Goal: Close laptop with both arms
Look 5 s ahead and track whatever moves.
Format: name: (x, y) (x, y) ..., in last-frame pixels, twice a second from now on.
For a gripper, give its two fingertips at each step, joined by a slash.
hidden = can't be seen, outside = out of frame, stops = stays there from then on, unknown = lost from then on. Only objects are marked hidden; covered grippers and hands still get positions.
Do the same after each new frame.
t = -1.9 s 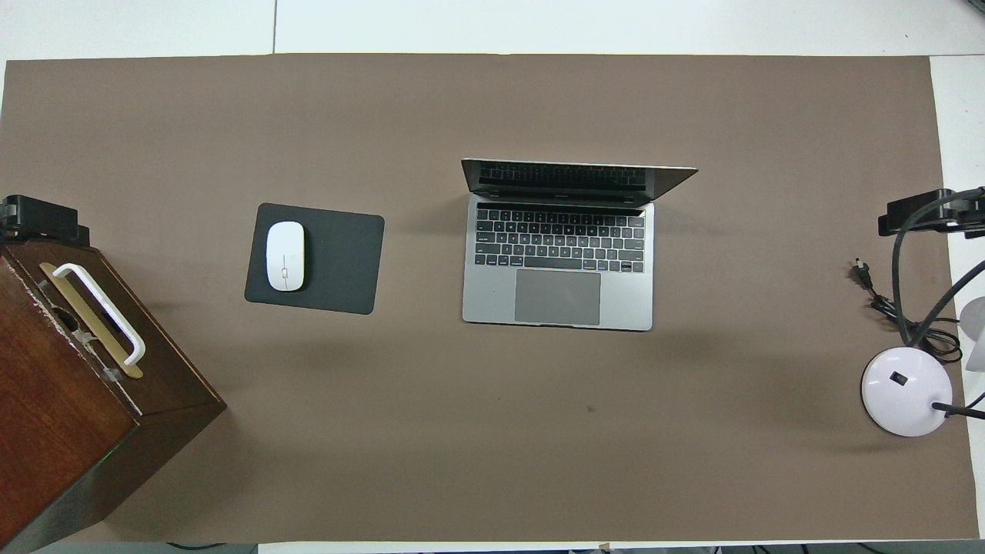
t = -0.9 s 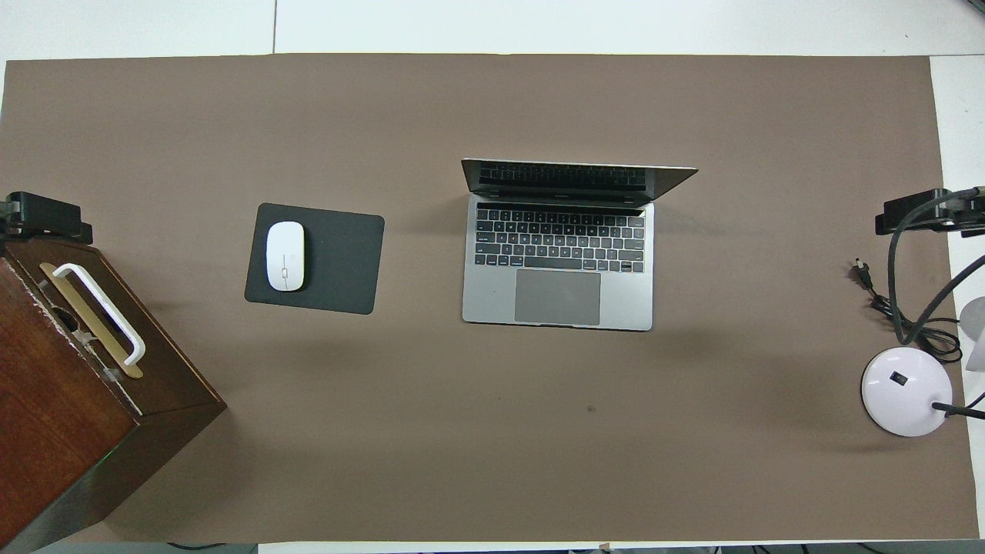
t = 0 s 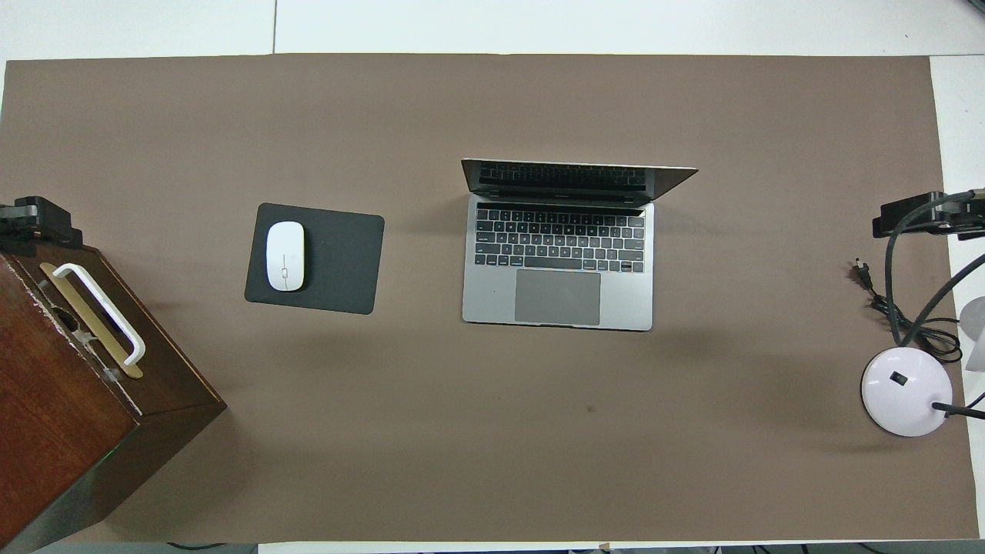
robot's left gripper: (73, 238)/(27, 246) (50, 235)/(50, 236) (89, 228)/(88, 228) (223, 228)/(222, 229) (309, 257)/(308, 257) (374, 275)/(373, 275) (432, 286)/(432, 286) (456, 294)/(455, 294) (468, 298)/(467, 298) (472, 299)/(472, 299) (475, 302)/(475, 301)
robot's right gripper: (959, 232)/(879, 230) (956, 234)/(876, 231) (941, 213)/(889, 212) (888, 180)/(887, 180) (805, 130)/(804, 130) (662, 95)/(661, 95) (566, 127)/(565, 127) (575, 123)/(574, 123) (577, 124)/(576, 124) stops

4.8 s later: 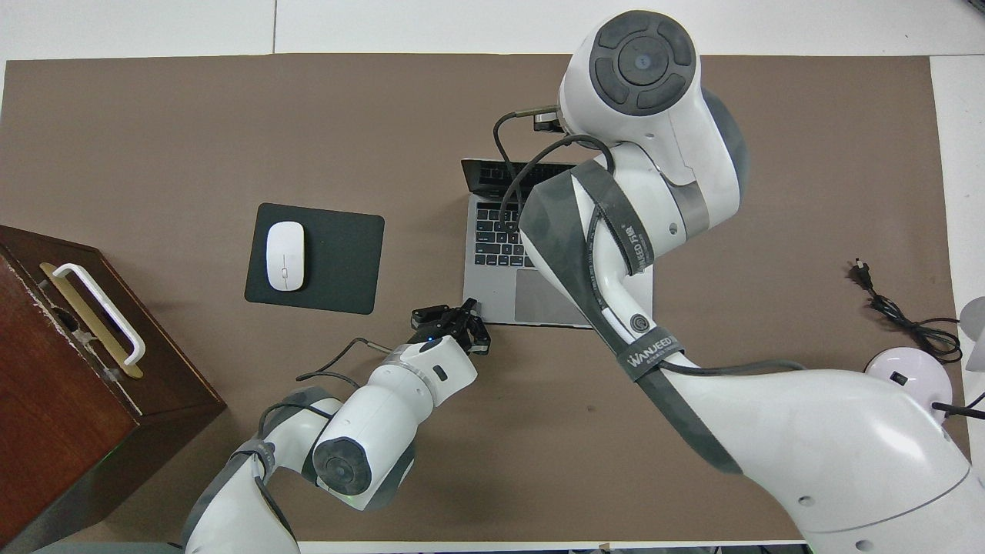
robot's right gripper: (580, 125)/(580, 125) (581, 137)/(581, 137) (575, 180)/(575, 179) (579, 220)/(579, 219) (571, 236)/(571, 236) (568, 243)/(567, 243) (564, 246)/(563, 246) (563, 247)/(562, 247) (564, 247)/(564, 247) (598, 238)/(598, 238) (695, 204)/(694, 204)

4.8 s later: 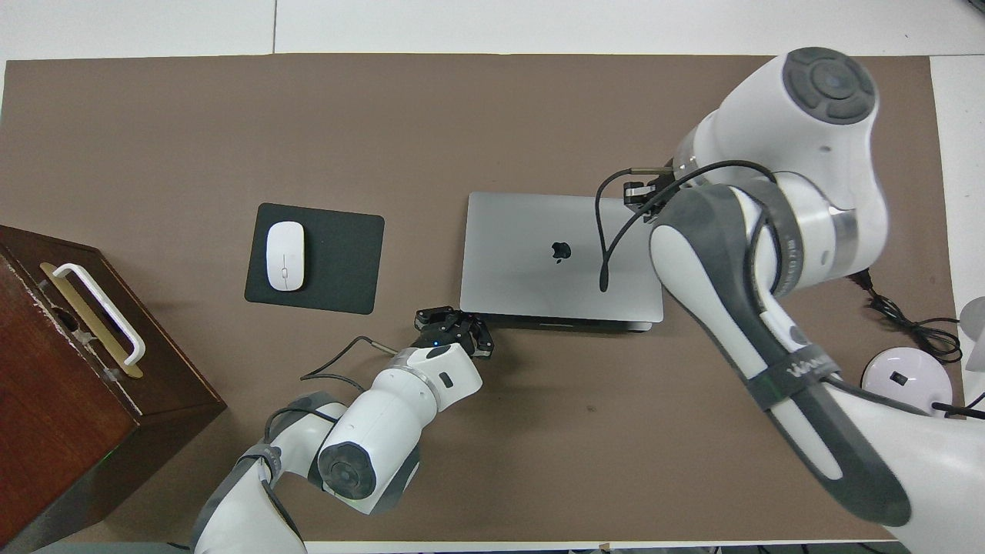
robot's left gripper: (477, 303)/(476, 302) (476, 302)/(476, 302) (463, 308)/(463, 307) (437, 326)/(437, 326) (372, 329)/(371, 329) (288, 301)/(279, 302) (200, 264)/(126, 272) (93, 227)/(9, 237) (81, 201)/outside (102, 211)/(22, 220) (80, 214)/outside
robot's right gripper: (651, 215)/(650, 215) (831, 189)/(830, 189) (891, 199)/(871, 201) (960, 198)/(880, 198) (970, 206)/(891, 202) (959, 209)/(880, 205) (940, 208)/(862, 206) (940, 209)/(862, 207) (939, 210)/(861, 208) (937, 213)/(859, 212) (934, 219)/(856, 217)

